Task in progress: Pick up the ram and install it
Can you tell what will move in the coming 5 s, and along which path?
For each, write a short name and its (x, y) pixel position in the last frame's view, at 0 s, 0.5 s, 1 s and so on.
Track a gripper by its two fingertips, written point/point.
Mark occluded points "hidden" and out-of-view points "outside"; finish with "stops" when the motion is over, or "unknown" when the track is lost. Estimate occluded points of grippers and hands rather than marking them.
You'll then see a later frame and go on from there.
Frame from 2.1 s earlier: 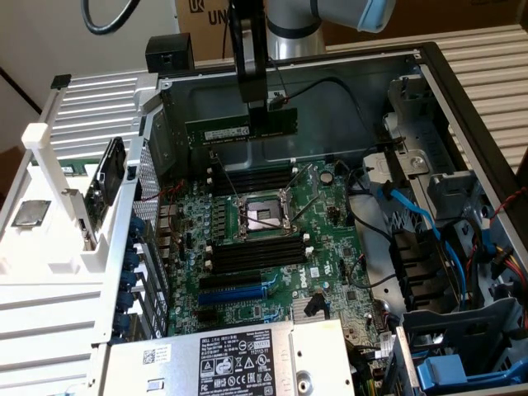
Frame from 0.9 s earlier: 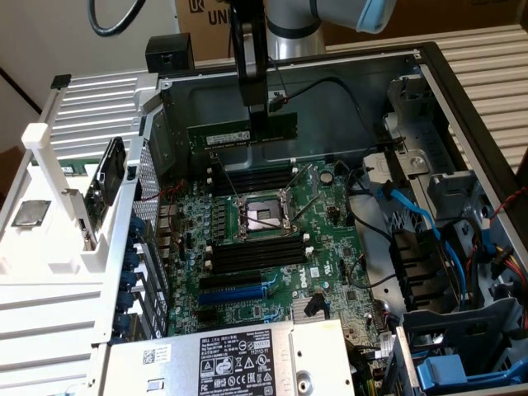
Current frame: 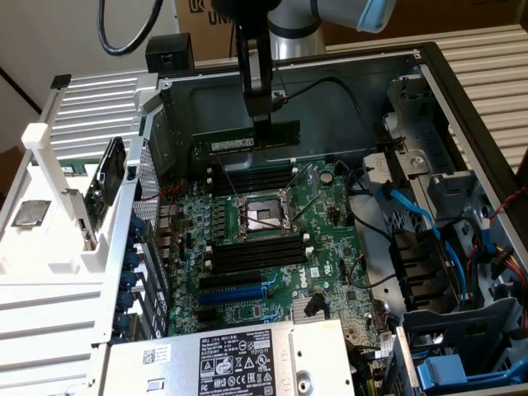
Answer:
green RAM stick: (247, 139) (249, 147) (250, 155) (251, 162) (252, 169) (252, 169) (252, 169) (252, 169) (252, 169) (253, 172) (253, 175)
black robot gripper: (264, 138)/(263, 133) (266, 146)/(265, 141) (267, 153)/(266, 148) (268, 160)/(267, 155) (269, 167)/(268, 163) (269, 167)/(268, 163) (269, 167)/(268, 163) (269, 167)/(268, 163) (269, 167)/(268, 163) (269, 170)/(268, 165) (269, 174)/(268, 169)

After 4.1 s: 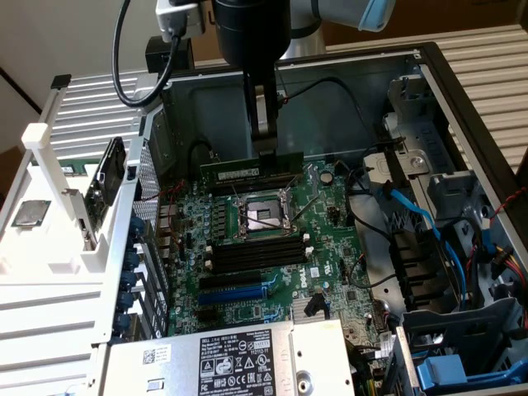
green RAM stick: (252, 169) (253, 173) (253, 176) (253, 179) (254, 186) (255, 196) (257, 203) (258, 208) (259, 212) (259, 217) (259, 221)
black robot gripper: (269, 167)/(268, 163) (269, 171)/(268, 166) (269, 174)/(268, 169) (269, 178)/(268, 173) (269, 185)/(268, 180) (270, 194)/(269, 189) (272, 201)/(271, 197) (273, 207)/(272, 202) (274, 212)/(273, 207) (274, 217)/(273, 212) (274, 221)/(273, 216)

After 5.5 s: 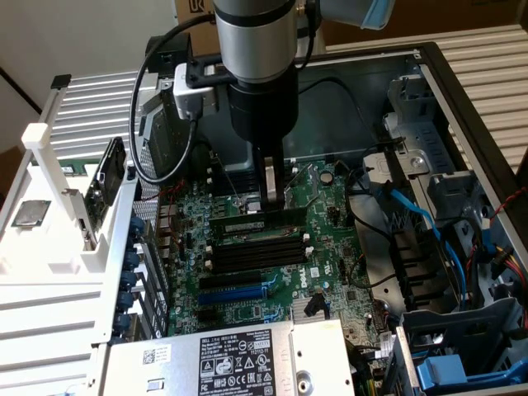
green RAM stick: (258, 222) (258, 225) (259, 229) (259, 232) (259, 234) stops
black robot gripper: (274, 222)/(273, 217) (274, 225)/(273, 221) (274, 229)/(273, 224) (275, 232)/(274, 227) stops

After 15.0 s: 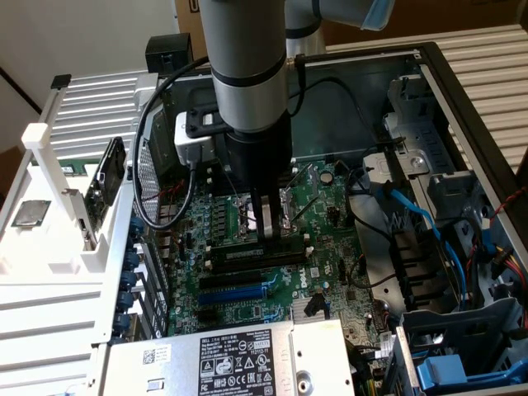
black robot gripper: (271, 249)/(270, 244) (271, 250)/(270, 245) (271, 251)/(270, 246) (271, 252)/(270, 247) (271, 252)/(270, 247) (271, 252)/(270, 247) (271, 253)/(270, 247) (270, 253)/(269, 245) (269, 255)/(267, 238) (268, 252)/(266, 230) (268, 252)/(266, 229)

